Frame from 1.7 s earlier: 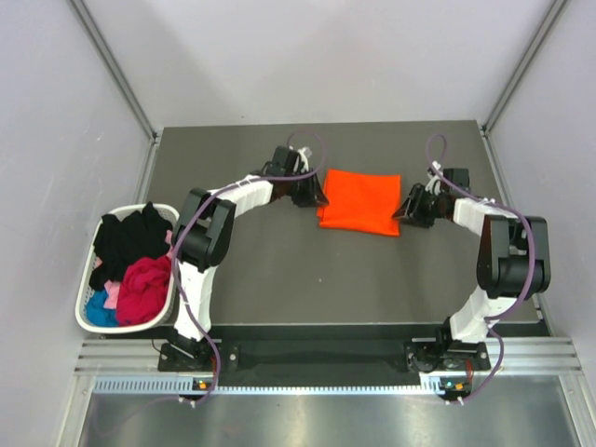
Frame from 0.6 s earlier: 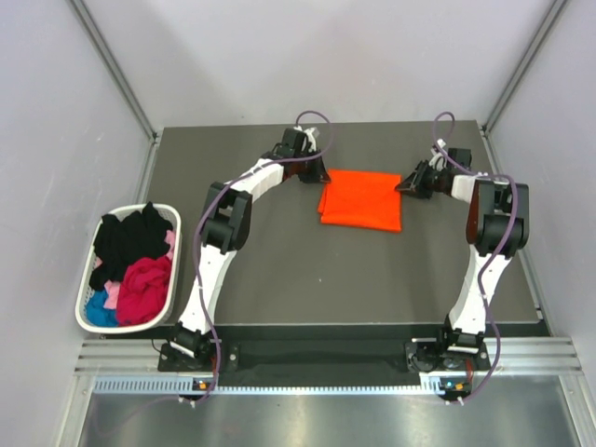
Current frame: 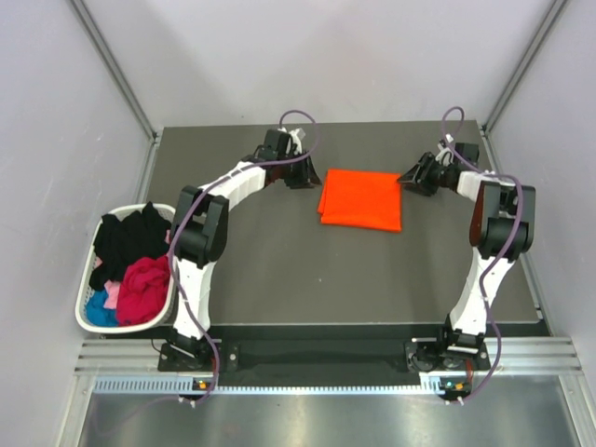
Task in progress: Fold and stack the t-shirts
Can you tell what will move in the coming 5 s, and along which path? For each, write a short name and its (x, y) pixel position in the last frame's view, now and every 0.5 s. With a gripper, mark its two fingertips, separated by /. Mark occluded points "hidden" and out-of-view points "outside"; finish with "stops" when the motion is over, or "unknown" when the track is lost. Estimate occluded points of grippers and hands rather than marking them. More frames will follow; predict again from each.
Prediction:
robot's left gripper: (315, 186)/(322, 185) (337, 210)/(343, 210) (329, 208)/(336, 208) (346, 205)/(352, 205) (336, 221)/(342, 221) (321, 199)/(332, 199) (319, 196)/(328, 195) (327, 202)/(329, 201) (323, 206)/(329, 205) (327, 211)/(331, 210) (325, 211)/(333, 209)
robot's right gripper: (398, 181)/(405, 187) (399, 182)/(400, 183) (404, 180)/(411, 187) (397, 211)/(405, 217) (399, 225)/(402, 226) (401, 219)/(409, 224) (401, 215)/(409, 220) (398, 220)/(407, 225) (394, 221)/(401, 226) stops

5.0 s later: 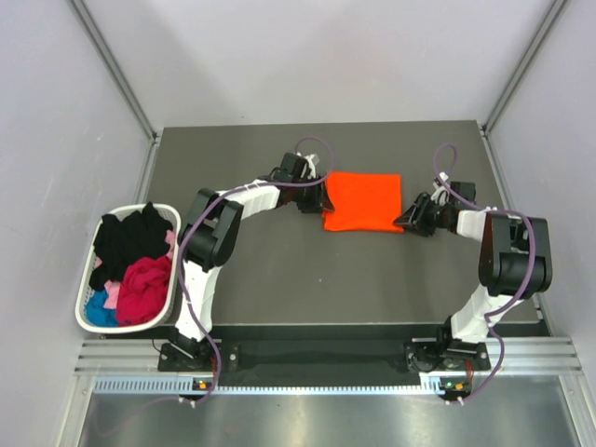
folded orange t-shirt: (363, 202) (363, 202) (364, 201) (360, 201) (332, 190) (281, 173) (244, 166) (217, 162) (196, 157) (186, 156) (184, 156)
robot's left gripper: (325, 211)/(333, 209) (327, 200)/(335, 198) (335, 200)/(335, 200) (328, 198)/(328, 198) (300, 187)/(300, 187) (249, 165)/(249, 165) (220, 167)/(220, 167) (182, 162)/(182, 162) (164, 158)/(164, 158) (149, 158)/(159, 158) (164, 120)/(195, 117)
robot's right gripper: (394, 222)/(400, 227) (396, 225)/(404, 230) (397, 223)/(404, 228) (398, 220)/(406, 225) (399, 217)/(406, 222) (399, 214)/(406, 219) (397, 213)/(404, 217) (391, 214)/(398, 217) (389, 214)/(396, 218) (388, 213)/(395, 217) (377, 212)/(394, 219)

